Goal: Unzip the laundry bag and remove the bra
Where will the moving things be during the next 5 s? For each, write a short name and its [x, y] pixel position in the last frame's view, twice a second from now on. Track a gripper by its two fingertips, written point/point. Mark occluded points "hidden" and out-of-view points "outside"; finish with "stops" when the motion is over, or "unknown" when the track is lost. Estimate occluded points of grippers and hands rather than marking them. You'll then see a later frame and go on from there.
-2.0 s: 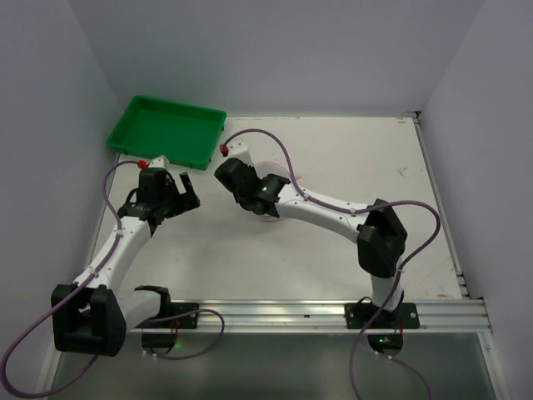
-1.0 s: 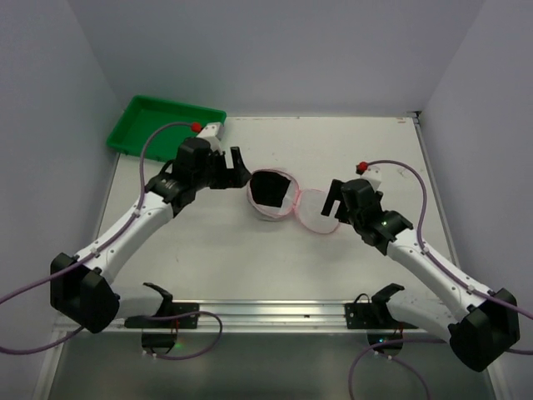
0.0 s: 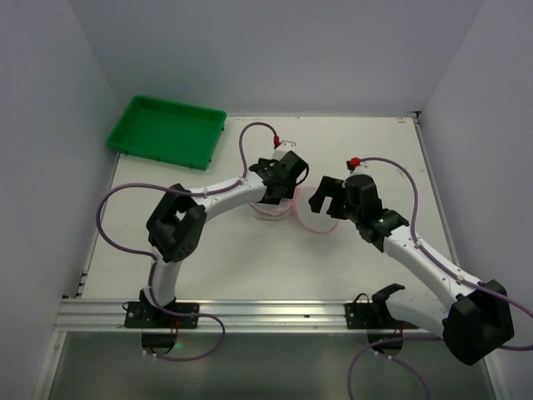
black bra: [272, 188] [272, 190] [281, 180] [235, 146] [166, 102] [156, 119] [153, 126] stops
robot's left gripper: [263, 185]/[284, 189] [272, 194]/[272, 194] [278, 174]/[278, 174] [242, 118]/[242, 118] [160, 92]/[160, 92] [146, 111]/[152, 107] [159, 110]/[185, 102] [267, 158]/[288, 163] [263, 182]/[285, 187] [270, 188]/[273, 188] [271, 187]/[271, 187]
robot's right gripper: [311, 200]/[336, 204] [306, 206]/[330, 210] [301, 208]/[323, 212] [301, 206]/[324, 209] [300, 205]/[322, 206] [297, 209]/[318, 209] [300, 206]/[321, 209] [307, 208]/[329, 213] [308, 210]/[329, 216] [305, 213]/[327, 219] [302, 207]/[323, 212]

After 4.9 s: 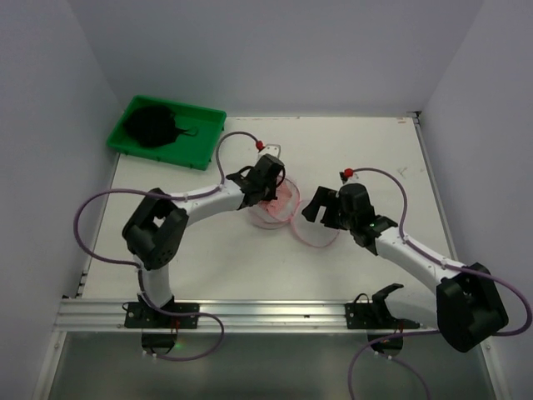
white mesh laundry bag with pink trim: [294, 211] [296, 217] [297, 217] [297, 216] [293, 222] [293, 227] stops
pink bra: [276, 200] [277, 204] [287, 196] [298, 187] [282, 153] [261, 123] [227, 105] [202, 105] [192, 107] [194, 117] [189, 129]
robot's left gripper: [270, 191]/[270, 191] [282, 190]/[282, 190] [286, 202]/[286, 202] [300, 176]/[300, 176] [280, 148]/[280, 148] [243, 103]/[243, 103] [210, 75]/[210, 75] [186, 85]/[186, 85] [175, 93]/[175, 93] [180, 98]/[180, 98] [162, 131]/[181, 119]
robot's right gripper: [304, 211]/[325, 216] [297, 195]/[316, 199] [322, 191]/[322, 191] [308, 202]/[308, 202] [311, 208]/[311, 208] [319, 215]/[319, 215] stops

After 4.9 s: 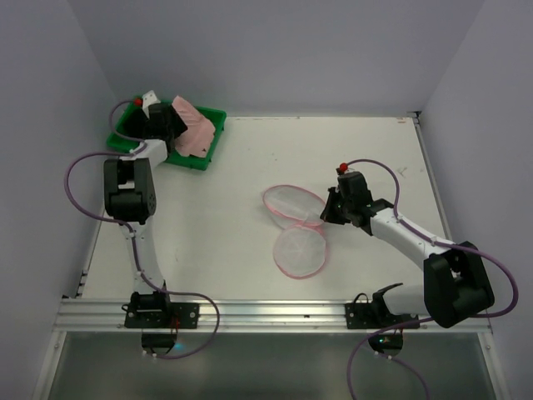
white mesh laundry bag with pink trim: [297, 230] [298, 226] [299, 226] [295, 230] [293, 225] [294, 222] [289, 222] [284, 220] [285, 219] [296, 212] [302, 220]
pink bra: [191, 128] [182, 130] stops
robot's left gripper: [167, 130]/[181, 121] [179, 100]/[205, 91] [262, 163]/[285, 171] [265, 198]/[279, 201] [249, 219]/[263, 215] [255, 219]/[265, 214] [247, 215]/[253, 211] [240, 217]/[245, 214] [242, 217]/[245, 215] [273, 205]/[273, 205] [282, 215]/[282, 215]
robot's right gripper: [322, 216]/[322, 216] [313, 197]/[322, 198] [314, 205]/[336, 209] [305, 238]/[323, 245] [305, 200]/[323, 209] [324, 224]/[341, 233] [329, 224]/[345, 233] [323, 226]/[338, 233] [327, 227]/[327, 227] [330, 198]/[330, 198] [291, 200]/[291, 200]

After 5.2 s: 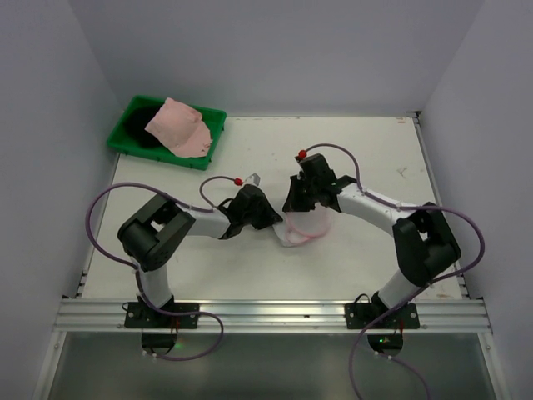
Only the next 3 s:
robot's left gripper: [281, 219]/[281, 219] [274, 224]/[281, 221] [244, 220]/[265, 210] [217, 207]/[240, 196] [165, 178]/[190, 164] [111, 163]/[146, 151] [86, 187]/[123, 172]
robot's right gripper: [284, 209]/[284, 209] [278, 216]/[278, 216] [277, 218]/[280, 218] [271, 191]/[295, 192] [345, 147]/[374, 156] [430, 175]/[465, 187] [435, 207]/[471, 215]

